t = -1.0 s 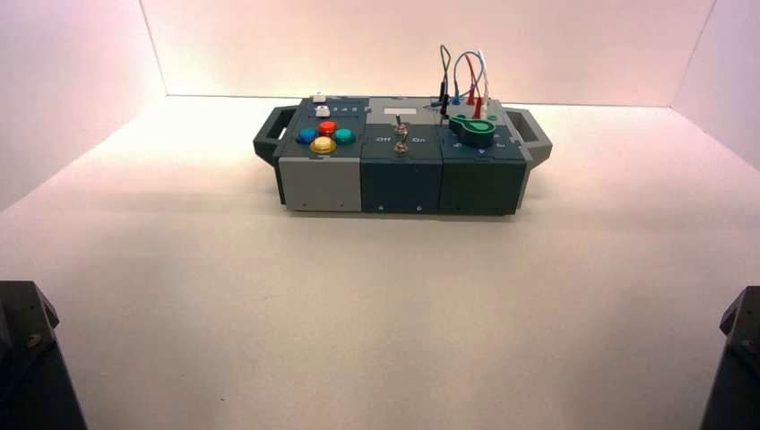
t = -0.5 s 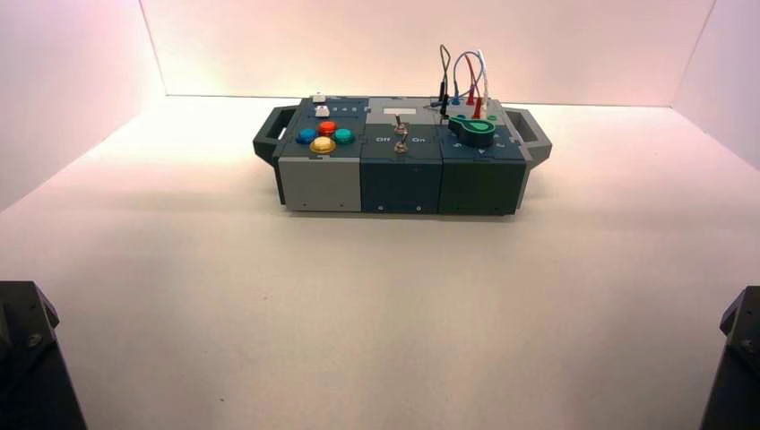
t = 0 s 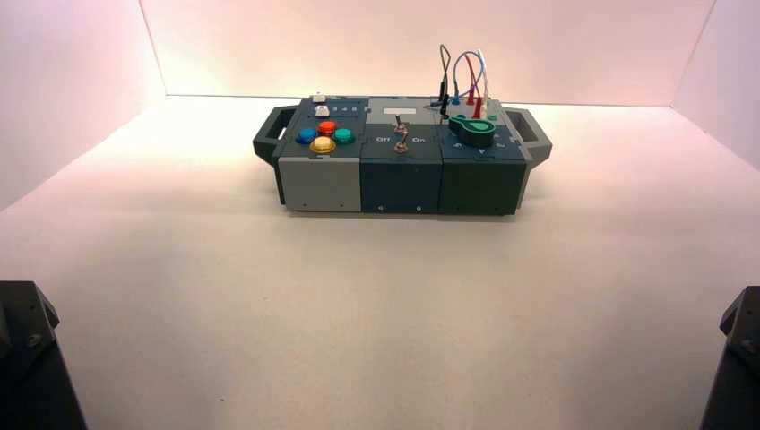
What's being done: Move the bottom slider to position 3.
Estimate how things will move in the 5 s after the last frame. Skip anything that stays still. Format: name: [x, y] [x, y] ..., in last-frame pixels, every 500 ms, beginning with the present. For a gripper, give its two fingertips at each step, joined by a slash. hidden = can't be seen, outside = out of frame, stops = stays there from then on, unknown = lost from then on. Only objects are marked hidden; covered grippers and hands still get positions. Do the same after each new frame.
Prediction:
robot's left gripper: outside [177, 2]/[177, 2] [211, 14]/[211, 14] [255, 59]/[255, 59] [273, 77]/[273, 77] [289, 95]/[289, 95] [305, 101]/[305, 101] [318, 99]/[318, 99] [318, 101]/[318, 101] [302, 103]/[302, 103] [307, 104]/[308, 104]
robot's right gripper: outside outside outside outside outside [573, 4]/[574, 4] [574, 5]/[575, 5] [573, 8]/[573, 8] stops

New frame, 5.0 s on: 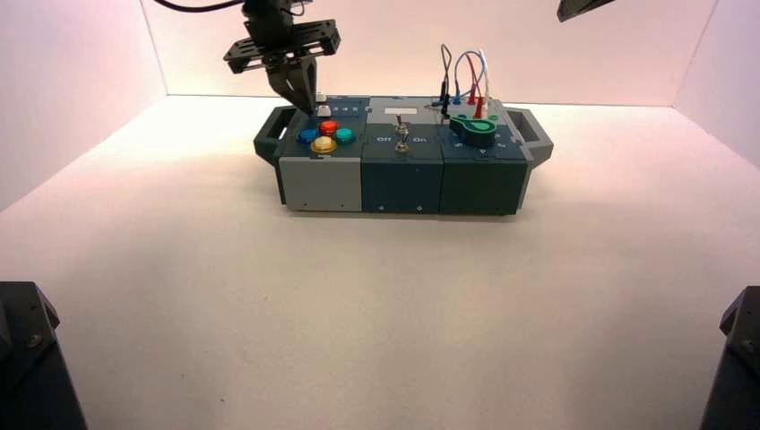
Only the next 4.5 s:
robot's left gripper: [307, 104]/[308, 104] [312, 102]/[312, 102] [314, 106]/[315, 106] [318, 105]/[319, 105] [319, 105]/[319, 105] [320, 107]/[320, 106] [321, 106]/[321, 106] [322, 105]/[322, 105] [302, 81]/[303, 81] [287, 59]/[287, 59]
robot's right gripper: [572, 11]/[572, 11] [572, 11]/[573, 11] [572, 12]/[572, 12] [572, 12]/[573, 12] [573, 12]/[573, 12] [573, 15]/[573, 15] [573, 16]/[573, 16] [572, 16]/[573, 16] [572, 17]/[573, 17] [572, 28]/[572, 28]

